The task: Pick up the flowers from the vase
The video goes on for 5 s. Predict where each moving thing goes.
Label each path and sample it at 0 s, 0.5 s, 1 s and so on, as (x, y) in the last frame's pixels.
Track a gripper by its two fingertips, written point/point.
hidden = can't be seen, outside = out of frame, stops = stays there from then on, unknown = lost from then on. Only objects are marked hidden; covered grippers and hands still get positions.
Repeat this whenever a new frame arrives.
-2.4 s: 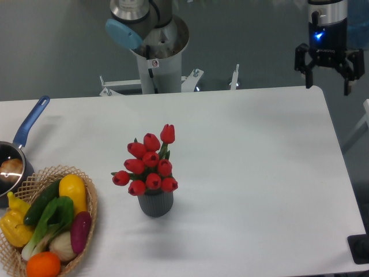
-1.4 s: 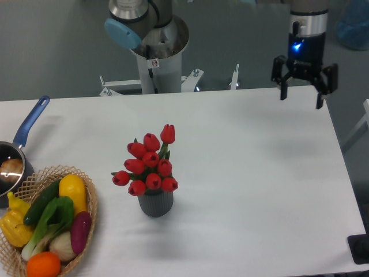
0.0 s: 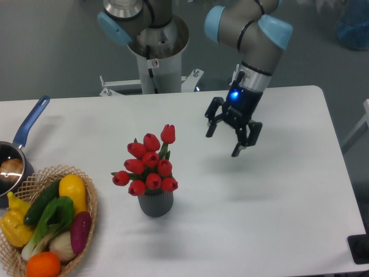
gripper: (233, 156)/(209, 138) (209, 163)/(185, 143) (203, 154)/(175, 134) (188, 160)/(160, 137) (184, 161)/(158, 138) (177, 164)/(153, 141) (177, 169)/(154, 145) (170, 175)/(148, 150) (168, 175)/(146, 150) (164, 177)/(142, 152) (162, 178)/(141, 152)

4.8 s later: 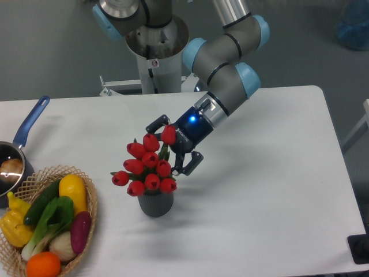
red tulip bouquet: (148, 165) (149, 165) (149, 166) (148, 166) (147, 166) (143, 165) (140, 165) (140, 164) (137, 164) (139, 161) (142, 158)
gripper: (163, 179)/(141, 153) (165, 179)/(143, 153) (165, 182)/(144, 155) (161, 183)/(140, 157) (159, 184)/(138, 157) (156, 184)/(138, 160) (151, 184)/(136, 165) (151, 183)/(137, 164) (148, 181)/(138, 168) (148, 179)/(138, 167) (151, 176)/(141, 164)

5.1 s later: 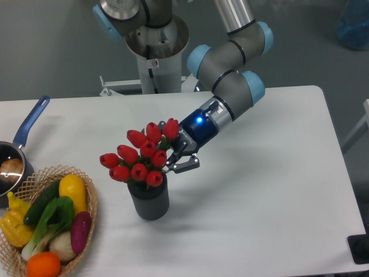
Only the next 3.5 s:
red tulip bouquet: (142, 158) (143, 150) (144, 143) (149, 136) (158, 127) (165, 116) (177, 106) (192, 97)
gripper: (153, 175)/(143, 163) (153, 168)/(142, 156) (151, 162)/(140, 150) (157, 157)/(146, 145) (164, 150)/(152, 137) (170, 138)/(156, 125) (176, 126)/(162, 113) (189, 119)/(175, 105)

